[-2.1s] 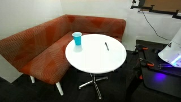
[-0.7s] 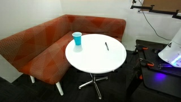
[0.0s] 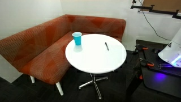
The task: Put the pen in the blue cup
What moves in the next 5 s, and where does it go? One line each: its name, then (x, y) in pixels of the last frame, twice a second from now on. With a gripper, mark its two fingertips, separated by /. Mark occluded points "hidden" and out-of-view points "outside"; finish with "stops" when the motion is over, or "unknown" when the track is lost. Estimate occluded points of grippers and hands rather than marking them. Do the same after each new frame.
gripper: outside (118, 11)/(108, 8) (118, 15)/(108, 12) (115, 19)/(106, 16) (114, 29)/(105, 28) (112, 34)/(104, 33) (110, 38)/(102, 37) (110, 41)/(102, 40) (111, 43)/(103, 42) (111, 44)/(103, 43) (110, 45)/(102, 44)

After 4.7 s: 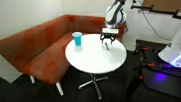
black pen: (107, 46) (107, 46) (107, 46) (106, 45) (105, 40) (105, 36) (102, 31) (97, 27) (93, 23) (89, 22) (86, 23)
gripper: (111, 44)/(103, 43) (110, 45)/(103, 44) (108, 45)/(103, 45) (107, 45)/(104, 45) (107, 45)/(106, 45) (105, 39)/(104, 39) (105, 33)/(104, 33) (102, 29)/(101, 29) (94, 24)/(93, 23) (87, 21)/(86, 20) (83, 22)/(82, 21)

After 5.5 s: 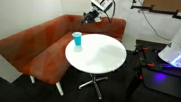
black pen: (82, 23) (80, 27) (79, 27) (79, 28) (79, 28) (77, 28) (76, 30) (77, 32) (76, 37) (77, 38) (77, 38)
gripper: (83, 23)/(82, 23) (81, 27)/(80, 26) (80, 27)/(79, 27) (80, 29)/(80, 28) (79, 29)/(79, 28) (77, 29)/(76, 29) (77, 32)/(76, 31) (77, 34)/(77, 33) (78, 34)/(76, 33) (79, 35)/(75, 31) (79, 33)/(74, 28)

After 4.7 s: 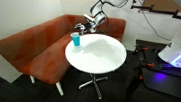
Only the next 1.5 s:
gripper: (79, 34)/(74, 30) (79, 32)/(74, 26) (83, 27)/(77, 21) (90, 25)/(82, 18)

